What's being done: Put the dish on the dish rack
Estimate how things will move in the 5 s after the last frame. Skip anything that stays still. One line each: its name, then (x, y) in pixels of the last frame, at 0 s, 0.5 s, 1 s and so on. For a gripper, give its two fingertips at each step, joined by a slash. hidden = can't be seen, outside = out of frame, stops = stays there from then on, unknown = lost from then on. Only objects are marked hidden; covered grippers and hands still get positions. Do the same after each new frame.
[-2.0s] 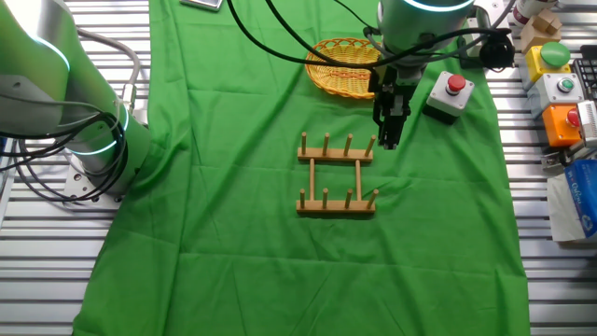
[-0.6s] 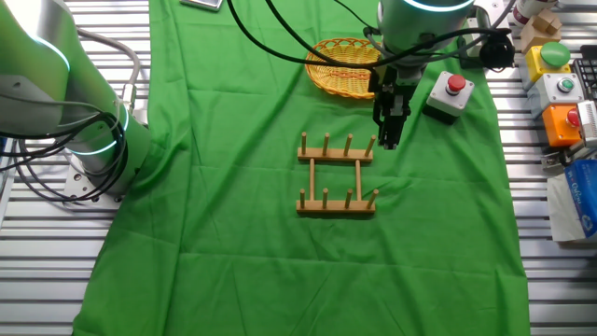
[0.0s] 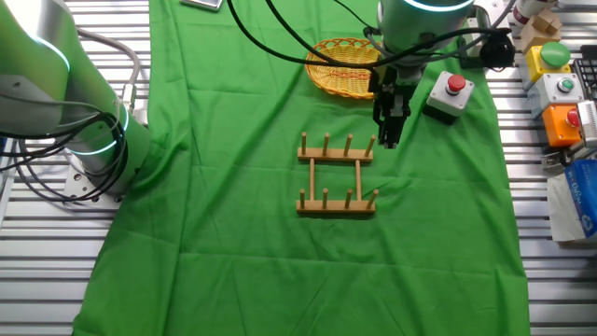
gripper: (380, 93)/(385, 142) (378, 107)/(382, 135) (380, 120)/(380, 123) stops

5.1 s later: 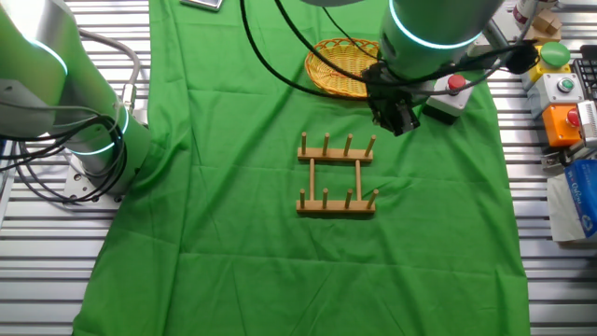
gripper: (379, 121)/(379, 121) (378, 120)/(378, 120) (377, 121)/(377, 121) (378, 119)/(378, 119) (382, 84)/(382, 84) (375, 61)/(375, 61) (371, 47)/(371, 47) (368, 47)/(368, 47) (368, 47)/(368, 47) (368, 46)/(368, 46) (359, 35)/(359, 35)

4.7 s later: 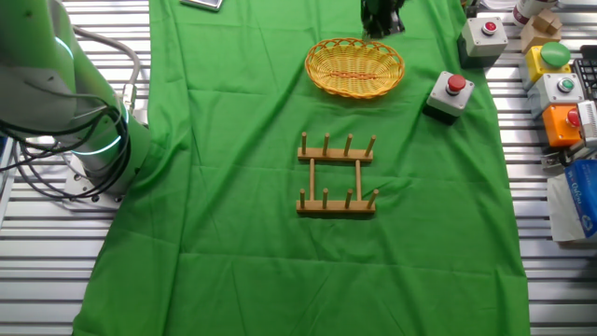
gripper: (365, 38)/(365, 38) (354, 34)/(354, 34) stops

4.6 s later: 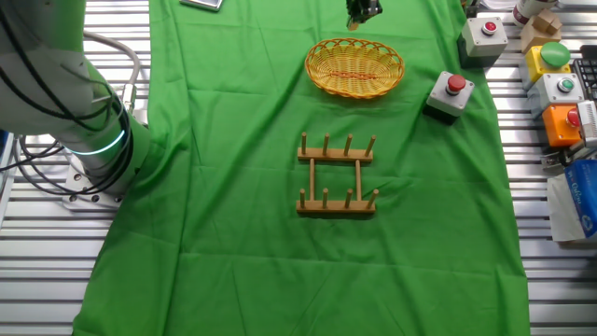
yellow wicker dish: (354, 68) (354, 68) (354, 68) (354, 68) (354, 68) (357, 68) (365, 67) (367, 61) (367, 55) stops
gripper: (351, 29)/(351, 29) (353, 30)/(354, 33) (353, 33)/(355, 38) (352, 36)/(355, 40) (353, 40)/(355, 45) (353, 42)/(355, 46) (354, 42)/(354, 43) (351, 30)/(352, 30) (352, 23)/(352, 24) stops

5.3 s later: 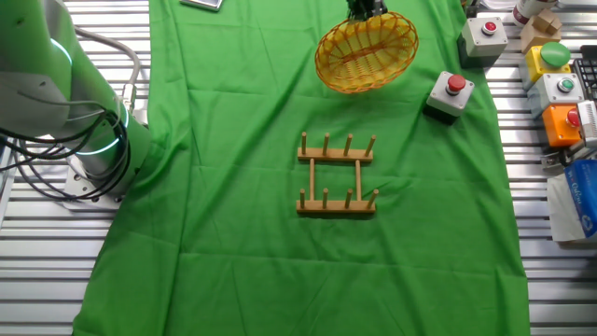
yellow wicker dish: (366, 52) (365, 55) (364, 58) (360, 63) (344, 72) (334, 78) (333, 91) (333, 99) stops
gripper: (352, 20)/(352, 21) (352, 20)/(352, 21) (352, 22)/(352, 23) (345, 31)/(345, 32) (329, 38)/(329, 39) (320, 42)/(320, 43) (318, 56)/(319, 57) (319, 63)/(320, 64) stops

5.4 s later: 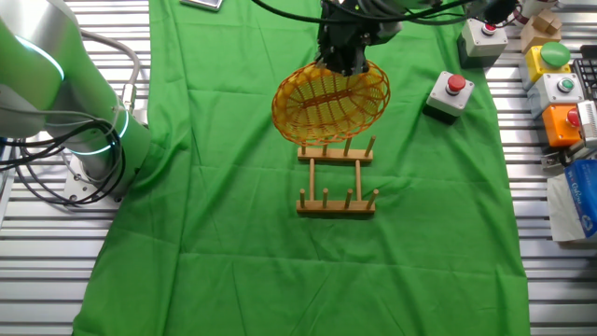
yellow wicker dish: (330, 101) (330, 101) (330, 102) (330, 101) (330, 101) (331, 101) (324, 110) (317, 124) (315, 144) (326, 144) (326, 138)
gripper: (320, 63)/(321, 64) (322, 63)/(322, 63) (321, 62)/(322, 63) (320, 63)/(320, 64) (320, 63)/(320, 64) (321, 63)/(321, 64) (313, 72)/(313, 73) (303, 86)/(303, 87) (302, 114)/(303, 115) (313, 125)/(313, 125) (315, 128)/(316, 129)

